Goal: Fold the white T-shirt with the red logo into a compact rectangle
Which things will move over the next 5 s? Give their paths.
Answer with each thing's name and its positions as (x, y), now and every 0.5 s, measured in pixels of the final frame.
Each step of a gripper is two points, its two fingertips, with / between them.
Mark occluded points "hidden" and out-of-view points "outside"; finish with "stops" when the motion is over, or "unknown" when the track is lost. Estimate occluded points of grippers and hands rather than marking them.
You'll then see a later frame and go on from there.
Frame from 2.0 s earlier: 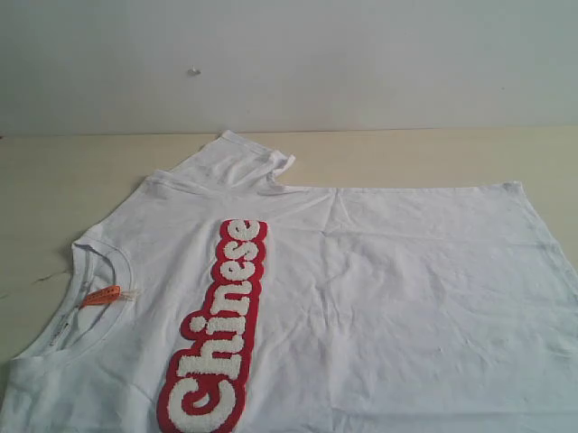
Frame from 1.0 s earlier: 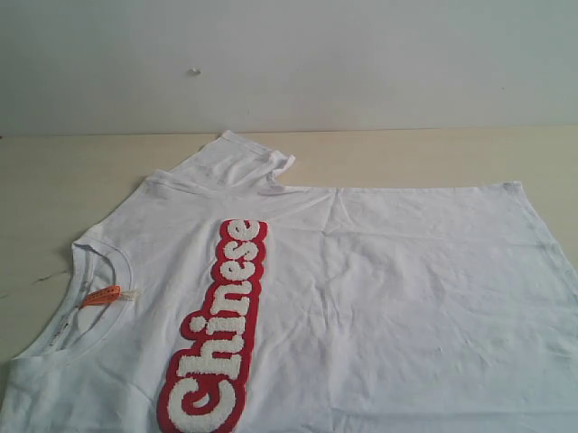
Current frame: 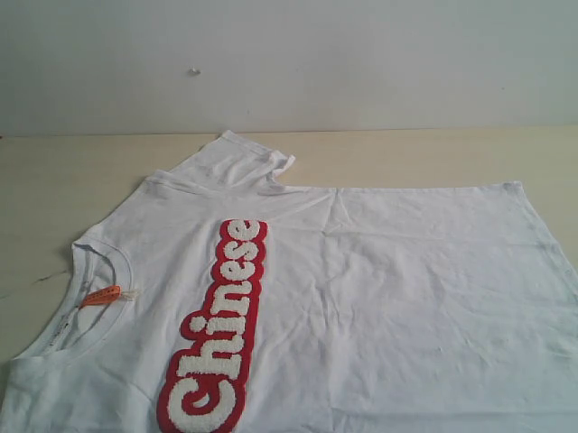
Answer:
robot's left gripper: outside outside outside outside (59, 232)/(60, 233) (101, 302)/(101, 302) (89, 335)/(89, 336) (49, 327)/(49, 328) (43, 339)/(43, 340) (49, 334)/(33, 363) (69, 295)/(25, 393)
robot's right gripper: outside outside outside outside outside (528, 248)/(529, 248) (521, 289)/(522, 289) outside (572, 324)/(572, 323) (576, 354)/(567, 282) (576, 368)/(566, 267)

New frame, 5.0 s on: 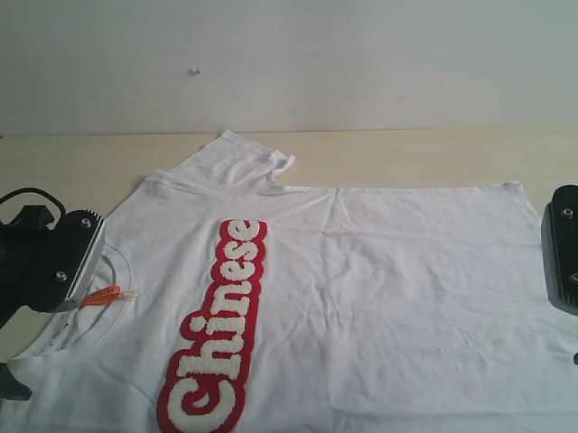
robot's left gripper: (69, 295)/(25, 393) (85, 289)/(35, 389) (106, 265)/(59, 347) (112, 269)/(69, 338) (114, 276)/(72, 344) (114, 275)/(72, 343) (120, 272)/(82, 340) (121, 270)/(83, 339) (122, 270)/(84, 339) (128, 285)/(94, 351) (123, 282)/(99, 345)
robot's right gripper: (576, 368)/(566, 267) (560, 371)/(553, 271) (572, 362)/(541, 273) outside/(552, 292) (563, 368)/(538, 299) outside/(556, 276) outside/(562, 281) (576, 362)/(549, 297) (562, 340)/(556, 326) (558, 332)/(558, 331) (558, 331)/(558, 330)

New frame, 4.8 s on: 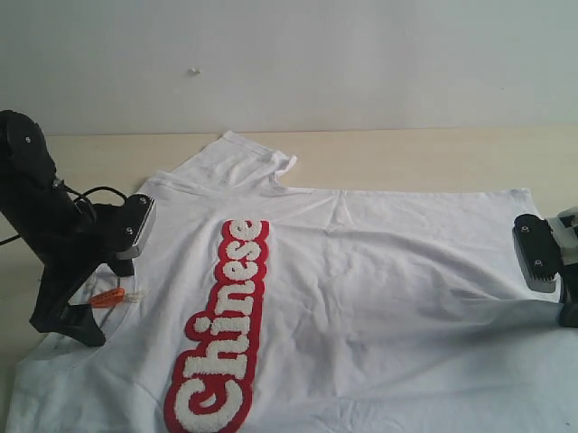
white T-shirt with red logo: (308, 311) (303, 310) (294, 305) (271, 269) (249, 233) (224, 235) (205, 249) (228, 320) (319, 406) (371, 423) (329, 381)
robot's left gripper: (130, 276)/(102, 342) (114, 308)/(113, 312) (88, 267)/(87, 271) (48, 189)/(46, 193) outside outside outside outside outside outside outside
robot's right gripper: (558, 332)/(558, 330) (558, 330)/(557, 329) (570, 274)/(569, 273) outside outside outside outside outside outside outside outside

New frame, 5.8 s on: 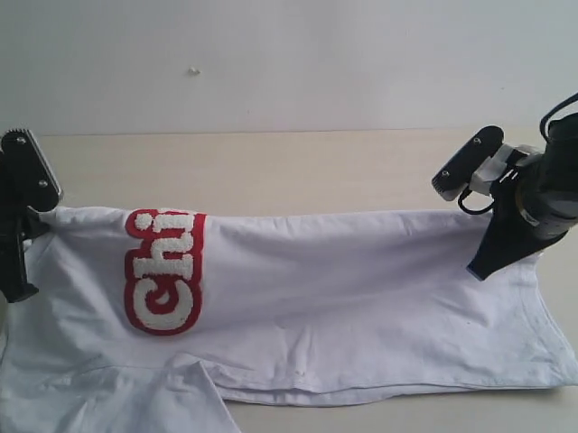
white T-shirt with red logo: (261, 314) (258, 315) (255, 315) (254, 316) (254, 316) (251, 304) (247, 292) stops
robot's left gripper: (44, 228)/(45, 230) (54, 199)/(70, 224) (9, 134)/(37, 151) (22, 214)/(22, 214) (111, 282)/(111, 282) (122, 298)/(123, 298) (123, 264)/(123, 264) (105, 274)/(107, 275) (52, 374)/(94, 375) outside/(105, 429) (64, 427)/(107, 418)
robot's right gripper: (505, 238)/(507, 237) (484, 223)/(489, 217) (475, 225)/(522, 171) (478, 219)/(486, 214) (431, 275)/(431, 275) (415, 296)/(415, 295) (405, 269)/(405, 269) (417, 257)/(417, 257) (430, 293)/(431, 293) (426, 298)/(427, 298) (426, 298)/(427, 298)

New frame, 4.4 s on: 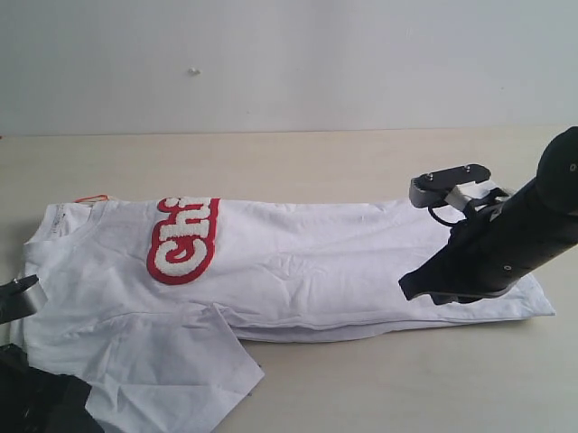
robot's left gripper: outside (64, 423)/(106, 415) outside outside/(118, 426) outside (133, 387)/(134, 387) (136, 320)/(137, 320) (147, 242)/(148, 241) (135, 214)/(164, 208) (180, 259)/(196, 254) (153, 273)/(154, 273)

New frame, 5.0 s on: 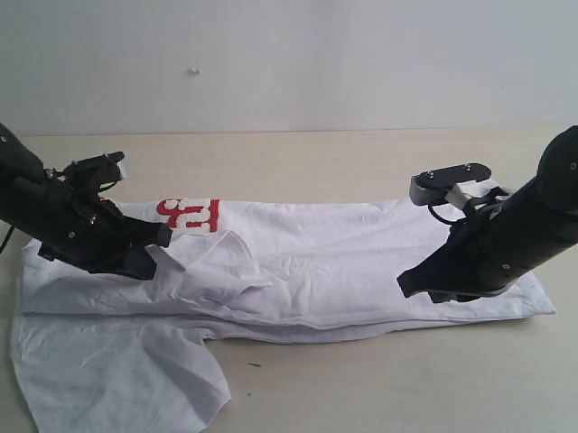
white T-shirt with red logo: (245, 290) (255, 288) stops
robot's left gripper: (153, 273)/(154, 273) (179, 274)/(179, 274) (200, 217)/(200, 216) (173, 191)/(175, 189) (207, 217)/(208, 217) (203, 191)/(203, 191) (138, 325)/(157, 325) (136, 383)/(143, 417) (146, 402)/outside (145, 409)/outside (146, 431)/outside

